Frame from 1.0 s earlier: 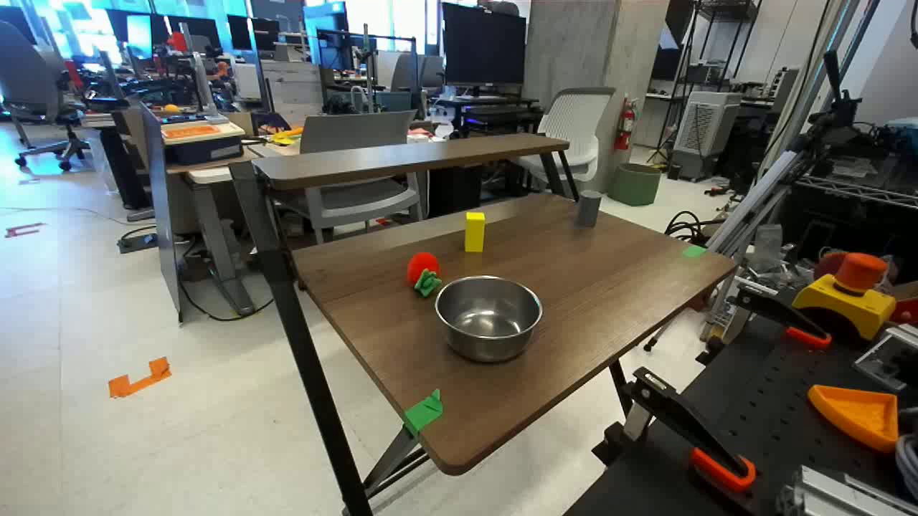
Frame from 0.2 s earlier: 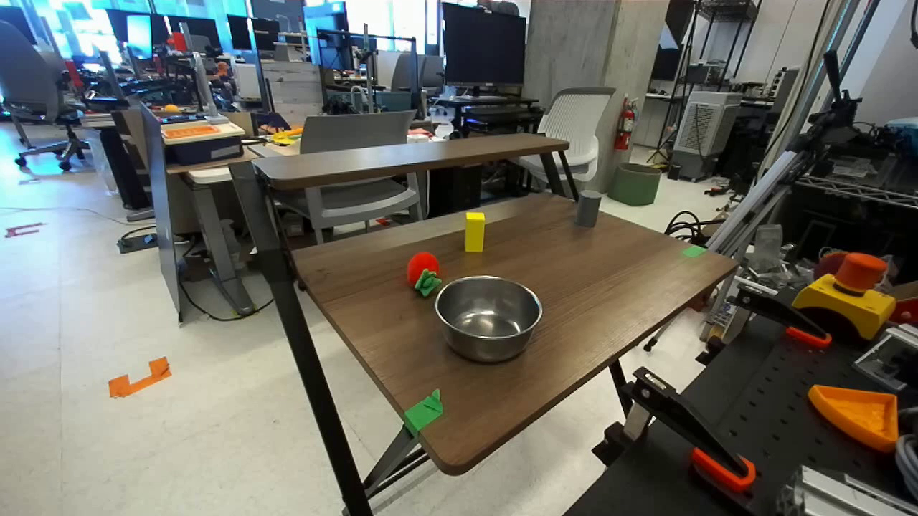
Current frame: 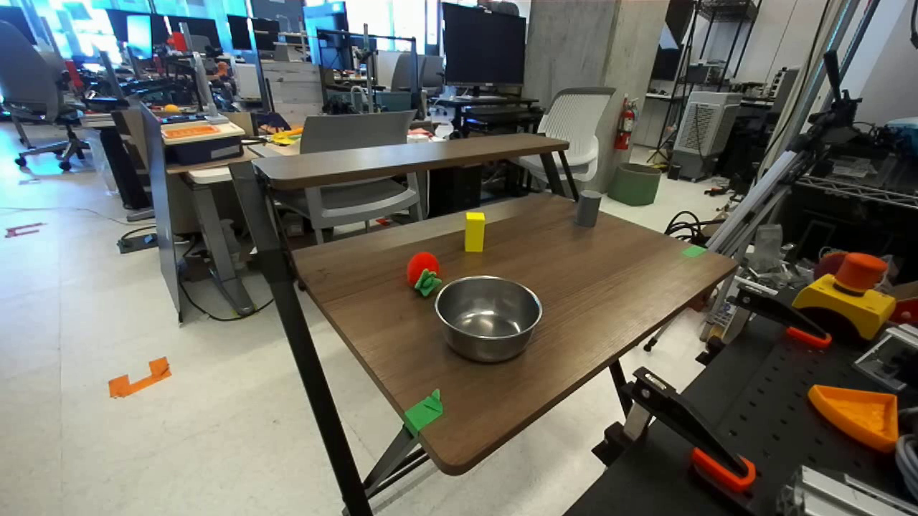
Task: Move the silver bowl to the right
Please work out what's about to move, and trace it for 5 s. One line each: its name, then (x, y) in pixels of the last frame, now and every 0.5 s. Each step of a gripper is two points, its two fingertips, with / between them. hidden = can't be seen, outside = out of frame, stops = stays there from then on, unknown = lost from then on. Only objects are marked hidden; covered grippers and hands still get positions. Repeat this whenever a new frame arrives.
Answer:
silver bowl: (488, 318) (488, 318) (488, 318) (488, 318) (488, 318) (481, 321) (456, 327) (493, 278) (584, 216) (659, 193) (632, 229)
gripper: outside (753, 51)/(675, 53) (645, 180)/(582, 198) (574, 230)/(516, 253) (544, 274)/(488, 301) (523, 308)/(489, 325) (501, 308)/(497, 310) (525, 266)/(522, 267) (634, 188)/(631, 189) (693, 174)/(691, 175) (659, 215)/(656, 216)

